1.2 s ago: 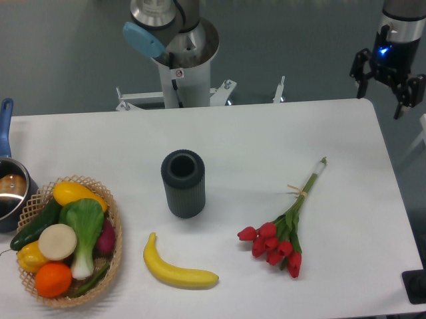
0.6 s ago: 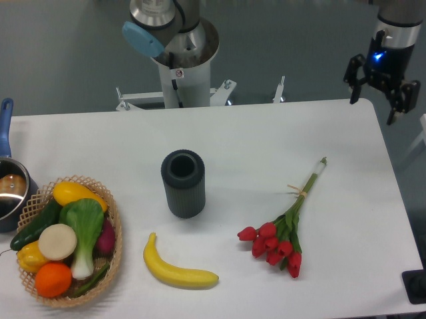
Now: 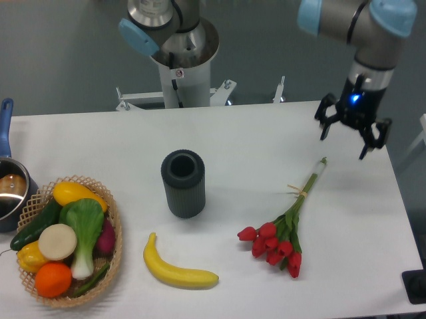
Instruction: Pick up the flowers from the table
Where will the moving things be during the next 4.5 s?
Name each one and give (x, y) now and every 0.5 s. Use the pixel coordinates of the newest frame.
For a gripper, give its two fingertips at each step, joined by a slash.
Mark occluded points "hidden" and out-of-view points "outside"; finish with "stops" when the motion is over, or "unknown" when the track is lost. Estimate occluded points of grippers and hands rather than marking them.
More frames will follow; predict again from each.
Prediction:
bouquet of red tulips: (286, 225) (286, 225) (286, 225) (286, 225) (286, 225) (286, 225) (286, 225) (290, 226) (298, 226) (300, 221)
gripper: (358, 157)/(322, 140) (338, 188)/(304, 171) (327, 205)/(294, 187) (320, 210)/(289, 192) (316, 212)/(286, 193) (309, 212)/(287, 198) (304, 210)/(291, 202) (304, 209)/(297, 205) (318, 211)/(310, 207) (316, 211)/(306, 207)

